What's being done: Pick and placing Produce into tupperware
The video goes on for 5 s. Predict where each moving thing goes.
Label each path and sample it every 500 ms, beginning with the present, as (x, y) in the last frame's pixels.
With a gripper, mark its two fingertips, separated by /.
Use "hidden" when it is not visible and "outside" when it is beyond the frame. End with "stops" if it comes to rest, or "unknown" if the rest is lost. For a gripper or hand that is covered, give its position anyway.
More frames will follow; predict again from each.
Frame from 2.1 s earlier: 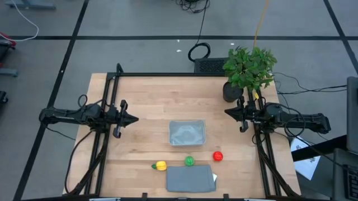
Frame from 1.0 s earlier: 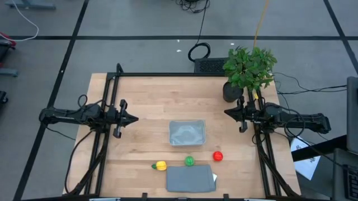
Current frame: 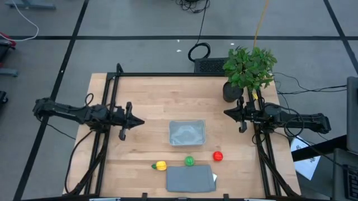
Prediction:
robot's left gripper: (145, 123)/(145, 124) (153, 133)/(153, 134) (158, 143)/(158, 143) (158, 150)/(158, 150) (157, 159)/(157, 159) (158, 161)/(158, 161) (159, 158)/(159, 163) (160, 154)/(161, 167) (161, 154)/(162, 167) (159, 159)/(160, 172) (162, 160)/(162, 172)

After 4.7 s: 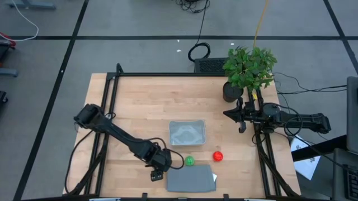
yellow toy pineapple: hidden hidden hidden hidden hidden hidden hidden (149, 116) (164, 117) (170, 122) (176, 127)
robot's left gripper: (160, 159)/(161, 172) (162, 160)/(162, 172) (163, 159)/(164, 172) (163, 163)/(163, 172) (161, 163)/(160, 170) (159, 150)/(159, 157) (150, 130)/(150, 138) (152, 116)/(154, 123) (168, 116)/(169, 122) (182, 118)/(179, 125) (186, 126)/(181, 131)

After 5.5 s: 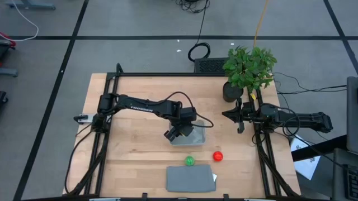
robot's left gripper: (187, 129)/(182, 134) (186, 130)/(181, 135) (185, 130)/(181, 135) (184, 130)/(180, 135) (184, 128)/(180, 134) (183, 129)/(180, 135) (183, 130)/(178, 137) (183, 129)/(177, 136) (186, 128)/(180, 136) (188, 121)/(182, 130) (175, 116)/(175, 116)

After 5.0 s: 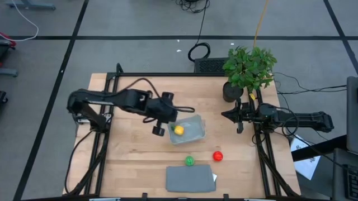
robot's left gripper: (175, 116)/(175, 116) (169, 112)/(169, 112) (157, 112)/(157, 112) (151, 113)/(151, 113) stops
robot's right gripper: (221, 113)/(221, 113) (221, 113)/(221, 113) (220, 114)/(220, 114) (217, 112)/(217, 112) (212, 109)/(212, 109) (201, 107)/(201, 107) (196, 108)/(196, 108) (195, 111)/(195, 111) (194, 114)/(194, 114) (194, 116)/(194, 116) (194, 118)/(194, 118)

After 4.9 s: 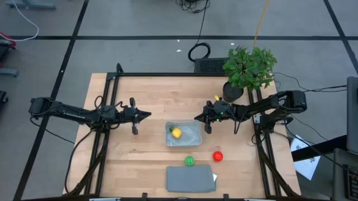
robot's right gripper: (194, 118)/(194, 118) (194, 120)/(194, 120) (194, 116)/(194, 116) (197, 113)/(197, 113) (201, 120)/(201, 120) (209, 125)/(209, 125) (215, 138)/(215, 138) (218, 151)/(218, 151) (219, 153)/(219, 151) (220, 158)/(221, 147) (219, 159)/(220, 147)

